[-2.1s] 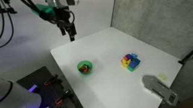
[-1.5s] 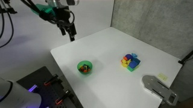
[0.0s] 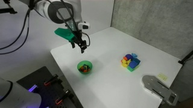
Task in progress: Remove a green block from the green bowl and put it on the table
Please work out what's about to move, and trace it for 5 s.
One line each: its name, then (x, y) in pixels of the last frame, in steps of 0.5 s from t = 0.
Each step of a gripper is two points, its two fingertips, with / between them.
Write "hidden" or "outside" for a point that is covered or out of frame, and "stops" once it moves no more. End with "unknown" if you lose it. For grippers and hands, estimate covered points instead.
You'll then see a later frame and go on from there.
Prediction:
small dark green block: (85, 68) (85, 68) (85, 68) (85, 68) (85, 68) (85, 68) (85, 68) (85, 68) (86, 67) (86, 66) (92, 67)
gripper: (82, 53)/(74, 48) (84, 58)/(76, 54) (86, 58)/(77, 54) (87, 63)/(79, 59) (87, 67)/(79, 64) (88, 68)/(80, 66) (88, 69)/(80, 66) (87, 68)/(82, 67) (86, 68)/(84, 67) (88, 65)/(85, 64) (94, 67)/(92, 65)

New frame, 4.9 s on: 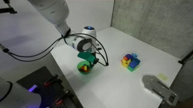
small dark green block: (91, 67) (95, 72) (95, 77) (96, 79) (97, 81) stops
gripper: (93, 66)/(91, 65) (97, 72)/(95, 70) (97, 77)/(95, 75) (98, 80)/(96, 78) (99, 81)/(97, 79) (99, 82)/(96, 78) (102, 76)/(96, 71) (101, 68)/(94, 63) (91, 63)/(84, 57) (84, 50)/(77, 45) (83, 41)/(75, 35)

